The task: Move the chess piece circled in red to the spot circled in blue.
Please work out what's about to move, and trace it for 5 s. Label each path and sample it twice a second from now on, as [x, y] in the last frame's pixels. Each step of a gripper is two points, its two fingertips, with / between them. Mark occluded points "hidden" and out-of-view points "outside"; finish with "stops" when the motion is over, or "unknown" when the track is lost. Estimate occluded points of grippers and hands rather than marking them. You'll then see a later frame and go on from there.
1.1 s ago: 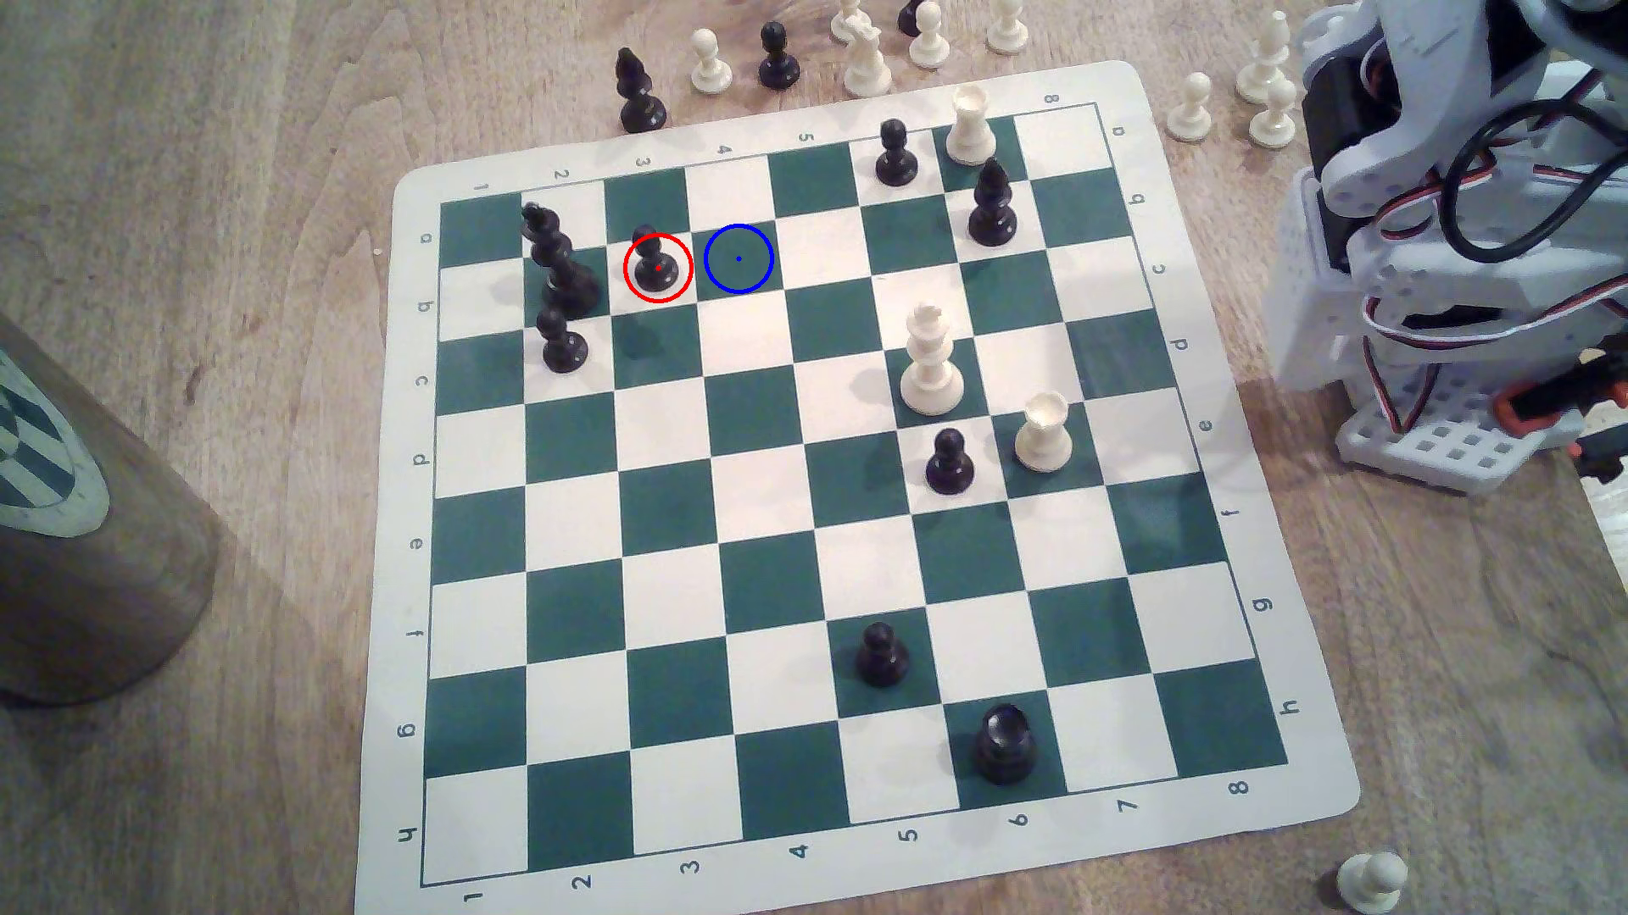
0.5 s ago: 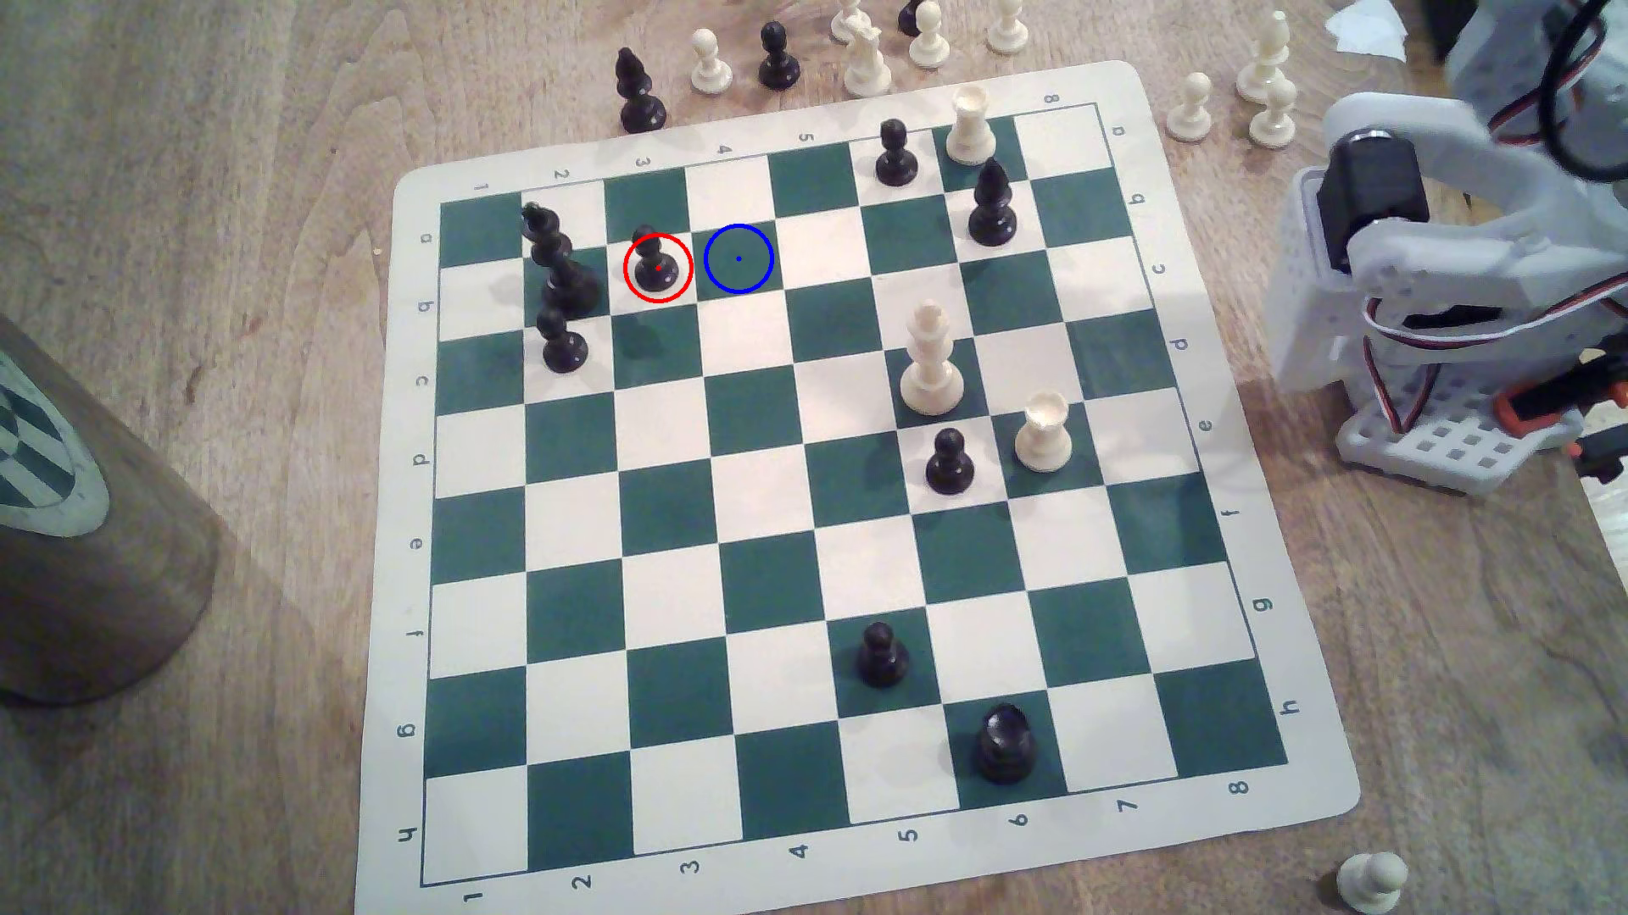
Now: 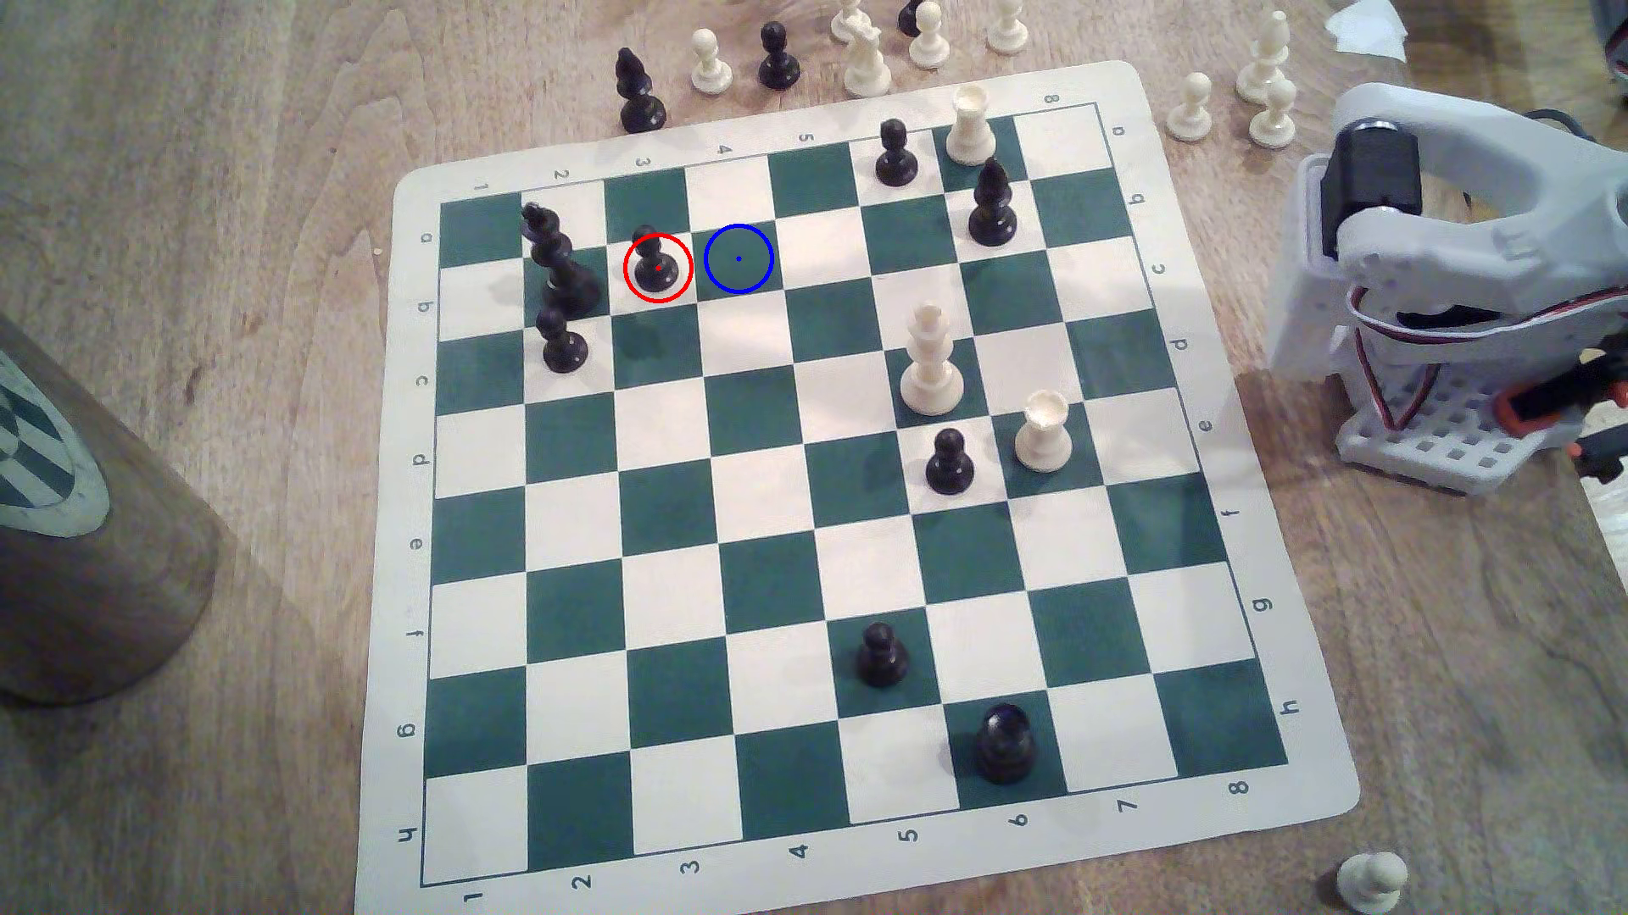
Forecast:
black pawn: [654, 257] [654, 257] [654, 257] [654, 257] [654, 257] [654, 257] [654, 259] [654, 263] [673, 246] [714, 219] [738, 254]
white robot gripper with red tips: outside [773, 91]/[766, 71] [656, 198]/[654, 178] [616, 256]/[628, 219] [613, 278]/[630, 234] [613, 280]/[633, 236] [618, 281]/[640, 240] [629, 284]/[649, 247] [652, 266]/[671, 232] [696, 235]/[712, 208] [720, 267]/[735, 241]

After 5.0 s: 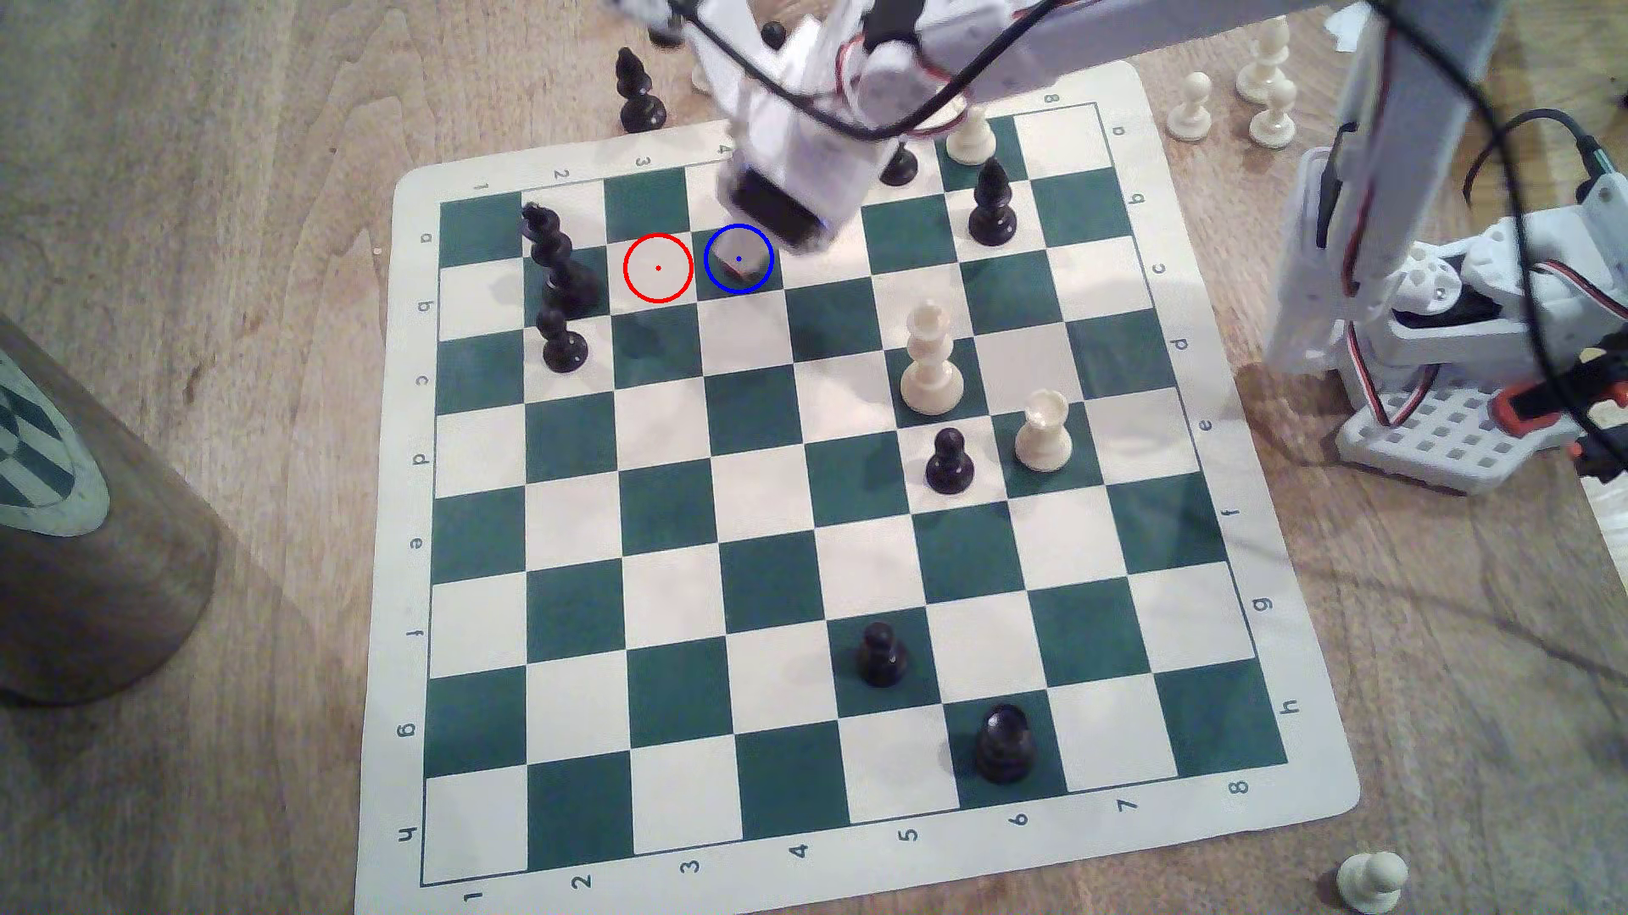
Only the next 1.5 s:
white robot gripper with red tips: [720, 267]/[735, 241] [720, 267]/[735, 244] [720, 262]/[733, 239] [682, 305]/[728, 241]

